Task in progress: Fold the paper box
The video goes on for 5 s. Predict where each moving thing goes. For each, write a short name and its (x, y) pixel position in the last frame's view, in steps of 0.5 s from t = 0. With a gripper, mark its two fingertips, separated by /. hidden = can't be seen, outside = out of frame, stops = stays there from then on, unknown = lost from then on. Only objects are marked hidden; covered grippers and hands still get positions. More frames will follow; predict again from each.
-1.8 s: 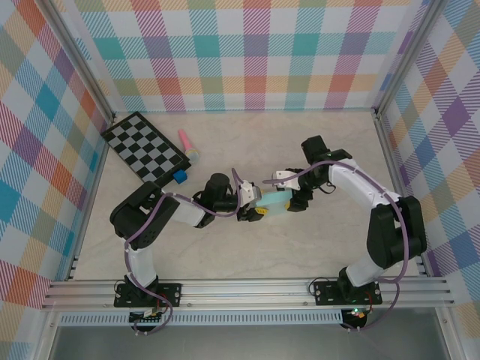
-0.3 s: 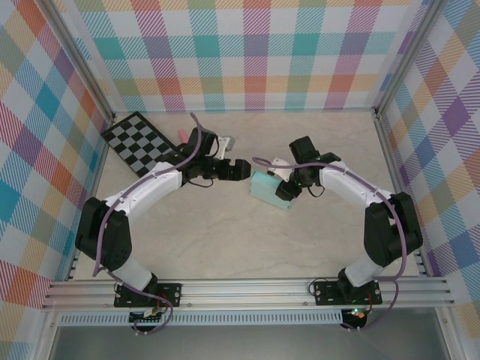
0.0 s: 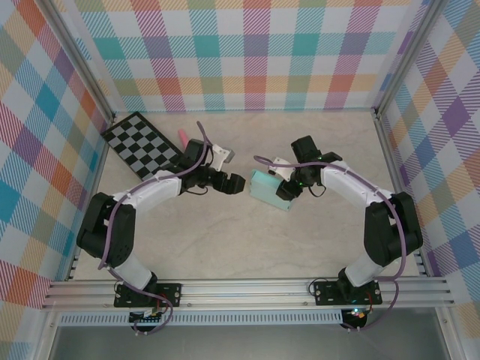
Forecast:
robot's left gripper: (227, 176)/(244, 184) (247, 167)/(253, 172) (246, 170)/(253, 176) (249, 172)/(253, 175) (252, 173)/(256, 177) (254, 169)/(258, 173) (256, 167)/(258, 169) stops

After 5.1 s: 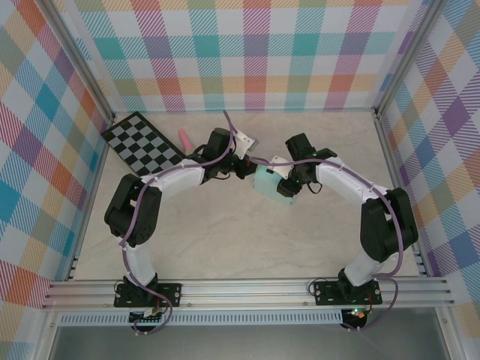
light teal paper box: (275, 185) (275, 185) (275, 185) (275, 185) (275, 185) (275, 185) (274, 185) (267, 185) (260, 189) stops
robot's left gripper: (259, 166)/(259, 166) (259, 165)/(259, 165) (260, 165)/(260, 165) (259, 166)/(259, 166) (258, 168)/(258, 168) (257, 169)/(258, 170) (255, 170)/(261, 174) (236, 165)/(247, 174) (232, 166)/(243, 169) (233, 171)/(245, 176) (234, 169)/(246, 175)
robot's right gripper: (281, 190)/(286, 182) (281, 190)/(285, 182) (281, 190)/(286, 181) (281, 190)/(286, 181) (281, 190)/(285, 181) (281, 190)/(285, 181) (280, 188)/(284, 179) (274, 190)/(275, 180) (268, 192)/(268, 182) stops

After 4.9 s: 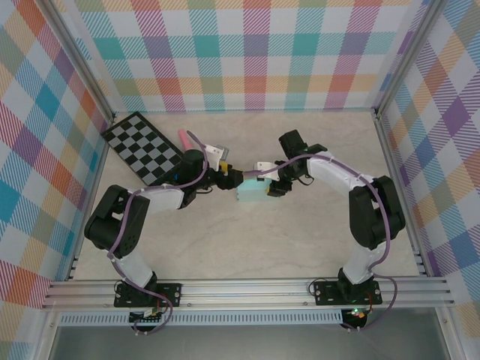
light teal paper box: (259, 189) (263, 190) stops
robot's left gripper: (233, 168)/(245, 174) (238, 169)/(250, 175) (238, 170)/(250, 175) (238, 169)/(250, 175) (238, 169)/(250, 175) (239, 170)/(250, 175) (239, 172)/(251, 177) (242, 172)/(254, 179) (243, 173)/(255, 180) (242, 175)/(253, 183) (240, 174)/(253, 185)
robot's right gripper: (267, 192)/(266, 181) (268, 194)/(269, 178) (285, 167)/(298, 159) (291, 166)/(297, 177) (284, 173)/(289, 183) (284, 174)/(288, 181) (284, 177)/(288, 184) (290, 179)/(296, 185) (290, 184)/(296, 189) (290, 185)/(294, 188) (287, 179)/(291, 181)

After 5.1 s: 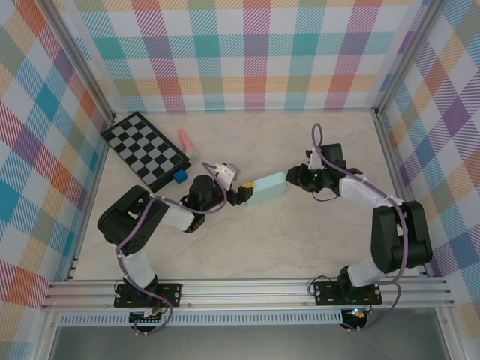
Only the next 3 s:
robot's left gripper: (240, 174)/(253, 185) (240, 172)/(254, 184) (239, 173)/(253, 184) (216, 150)/(235, 162) (139, 164)/(166, 157) (147, 180)/(173, 176) (158, 178)/(182, 177)
robot's right gripper: (287, 178)/(292, 181) (278, 167)/(290, 184) (265, 178)/(272, 190) (258, 176)/(264, 187) (274, 175)/(293, 189) (317, 170)/(344, 172) (314, 177)/(338, 176)

